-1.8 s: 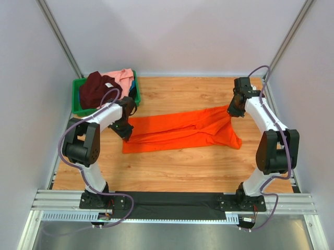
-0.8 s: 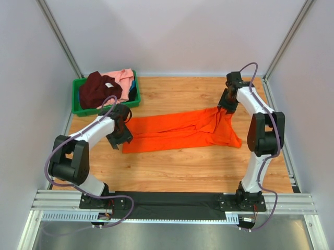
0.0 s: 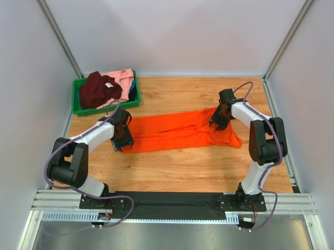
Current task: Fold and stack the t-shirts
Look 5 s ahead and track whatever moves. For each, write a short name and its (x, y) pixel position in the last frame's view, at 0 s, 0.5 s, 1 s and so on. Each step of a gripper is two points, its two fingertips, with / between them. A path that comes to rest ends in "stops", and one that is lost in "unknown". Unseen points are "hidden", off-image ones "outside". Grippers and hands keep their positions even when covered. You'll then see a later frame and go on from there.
robot's left gripper: (122, 150)/(131, 147) (122, 150)/(130, 147) (124, 153)/(131, 150) (124, 153)/(131, 150) (124, 151)/(131, 148) (123, 152)/(132, 148) (121, 155)/(131, 150) (124, 154)/(133, 151) (128, 151)/(128, 151) (128, 151)/(128, 151) (124, 152)/(124, 152)
robot's right gripper: (211, 126)/(216, 129) (203, 117)/(206, 120) (211, 123)/(216, 127) (212, 128)/(215, 130) (205, 123)/(205, 123) (201, 119)/(201, 119) (198, 114)/(201, 117) (229, 135)/(234, 140) (238, 142)/(242, 147) (241, 144)/(241, 144) (245, 146)/(245, 146)

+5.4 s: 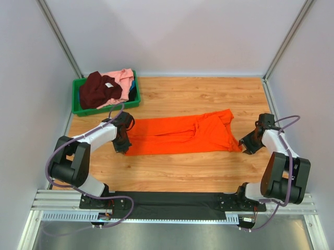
robot's left gripper: (124, 153)/(124, 153) (125, 152)/(125, 152) (122, 153)/(122, 153) (118, 155)/(123, 153) (151, 126)/(158, 125) (186, 126)/(192, 126) (192, 127)/(198, 127) (195, 127)/(199, 127) (196, 126)/(196, 126) (194, 122)/(194, 122) (191, 123)/(191, 123)
robot's right gripper: (240, 146)/(243, 151) (240, 150)/(241, 153) (248, 151)/(248, 151) (240, 144)/(242, 146) (222, 121)/(226, 124) (218, 118)/(221, 120) (217, 120)/(220, 121) (215, 120)/(218, 121) (216, 119)/(216, 119) (215, 113)/(215, 113) (215, 113)/(215, 113)

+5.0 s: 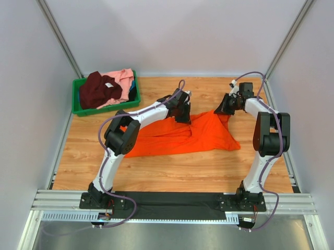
orange t-shirt: (180, 134) (180, 134) (180, 134) (180, 134) (180, 134) (182, 133) (186, 129) (190, 125) stops
robot's left gripper: (191, 123)/(191, 123) (185, 124)/(189, 124) (164, 132)/(169, 132) (154, 147)/(159, 147) (148, 150)/(152, 150) (150, 153)/(155, 153) (149, 145)/(155, 144) (154, 148)/(159, 149) (159, 152)/(164, 152) (159, 155)/(159, 155) (157, 156)/(157, 156)
robot's right gripper: (215, 112)/(215, 112) (219, 113)/(222, 115) (234, 139)/(238, 142) (236, 145)/(240, 149) (242, 146)/(242, 146) (243, 142)/(243, 142) (244, 123)/(244, 123) (240, 94)/(245, 97) (228, 109)/(235, 115) (199, 148)/(206, 153) (176, 160)/(183, 164)

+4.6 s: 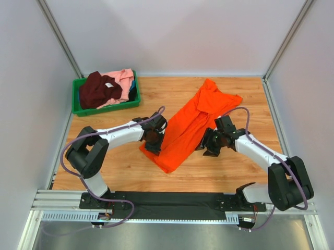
orange t-shirt: (192, 124) (192, 125) (192, 125) (192, 126) (197, 132) (200, 136) (202, 139) (202, 140) (202, 139) (204, 133) (205, 125)
robot's left gripper: (159, 155)/(159, 155) (157, 156)/(157, 156) (157, 157)/(157, 157) (157, 158)/(159, 158) (154, 154)/(159, 155) (159, 168)/(164, 169) (161, 173)/(167, 173) (168, 177)/(168, 178) (168, 178)/(168, 178) (176, 161)/(176, 161) (187, 128)/(187, 128)
robot's right gripper: (196, 150)/(203, 154) (173, 162)/(181, 166) (166, 168)/(171, 171) (172, 173)/(172, 173) (188, 184)/(188, 184) (205, 193)/(205, 193) (208, 195)/(208, 195) (209, 194)/(209, 194) (212, 194)/(212, 194) (216, 175)/(216, 175) (222, 141)/(222, 141)

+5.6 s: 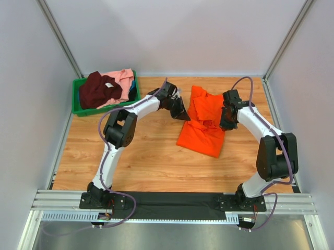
robot's left gripper: (190, 120)/(190, 120) (189, 118)/(189, 118) (183, 118)/(186, 117) (185, 123)/(185, 123) (187, 123)/(187, 123) (191, 118)/(191, 118) (191, 111)/(191, 111) (189, 111)/(189, 111) (176, 117)/(178, 117) (178, 135)/(180, 134) (176, 139)/(180, 138)
robot's right gripper: (224, 130)/(224, 130) (226, 127)/(226, 127) (224, 121)/(226, 121) (216, 130)/(217, 130) (216, 129)/(216, 129) (216, 123)/(216, 123) (214, 133)/(214, 133) (218, 128)/(218, 128) (217, 124)/(218, 125) (222, 125)/(223, 126) (221, 128)/(224, 129)

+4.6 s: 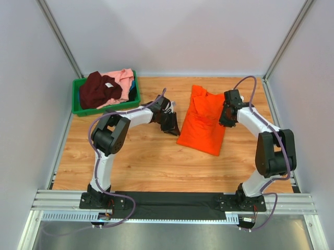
orange t-shirt: (206, 121) (206, 121) (206, 121) (200, 127) (183, 143) stops
robot's left gripper: (178, 135)/(180, 135) (175, 139)/(179, 139) (176, 140)/(181, 139) (176, 149)/(176, 149) (154, 170)/(157, 169) (158, 144)/(162, 143) (161, 141)/(165, 140) (163, 142)/(163, 142) (162, 140)/(162, 140) (163, 135)/(165, 134) (164, 139)/(165, 139)
robot's right gripper: (222, 125)/(224, 126) (221, 128)/(224, 130) (219, 136)/(223, 137) (218, 139)/(222, 141) (210, 154)/(214, 156) (203, 144)/(206, 145) (202, 144)/(205, 145) (203, 144)/(203, 144) stops

